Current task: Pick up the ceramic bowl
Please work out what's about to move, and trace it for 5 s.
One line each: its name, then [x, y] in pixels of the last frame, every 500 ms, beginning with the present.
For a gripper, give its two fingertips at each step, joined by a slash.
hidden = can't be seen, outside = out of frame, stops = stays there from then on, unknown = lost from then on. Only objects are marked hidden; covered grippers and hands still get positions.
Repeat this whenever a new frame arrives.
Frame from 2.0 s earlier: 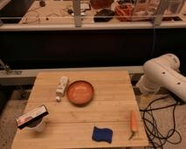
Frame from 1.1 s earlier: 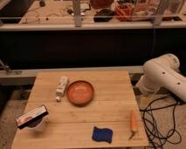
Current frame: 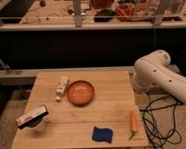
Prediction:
robot's right gripper: [138, 104]/[132, 83] [135, 102]/[129, 81] [130, 100]/[122, 80] [124, 99]/[116, 78] [120, 97]/[110, 78] [116, 96]/[105, 78] [113, 95]/[101, 77] [109, 94]/[96, 78] [106, 94]/[93, 78] [104, 93]/[91, 79] [103, 93]/[90, 79]

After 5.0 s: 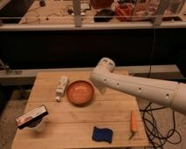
orange ceramic bowl: [81, 93] [81, 93] [81, 93] [81, 93] [81, 93] [81, 93] [81, 93] [80, 93] [79, 93] [77, 91] [77, 89]
robot's right gripper: [103, 93]/[90, 79] [103, 93]/[90, 80] [102, 93]/[89, 80] [101, 94]/[87, 81] [100, 94]/[87, 82] [100, 95]/[86, 83] [100, 96]/[86, 85] [99, 97]/[86, 85] [96, 96]/[86, 87] [94, 94]/[87, 88] [90, 90]/[88, 89]

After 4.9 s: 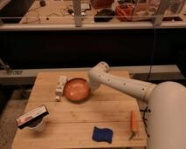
orange ceramic bowl: [77, 90] [78, 83] [75, 82] [74, 81] [72, 80] [72, 80] [71, 79] [71, 79] stops
small white bottle: [60, 88] [60, 88] [59, 88] [58, 88] [57, 88] stops
robot's right gripper: [91, 91]/[89, 89] [89, 90]/[87, 88] [86, 88]/[84, 86] [86, 87]/[84, 86] [84, 85]/[83, 84] [84, 84]/[82, 83] [84, 84]/[82, 83] stops

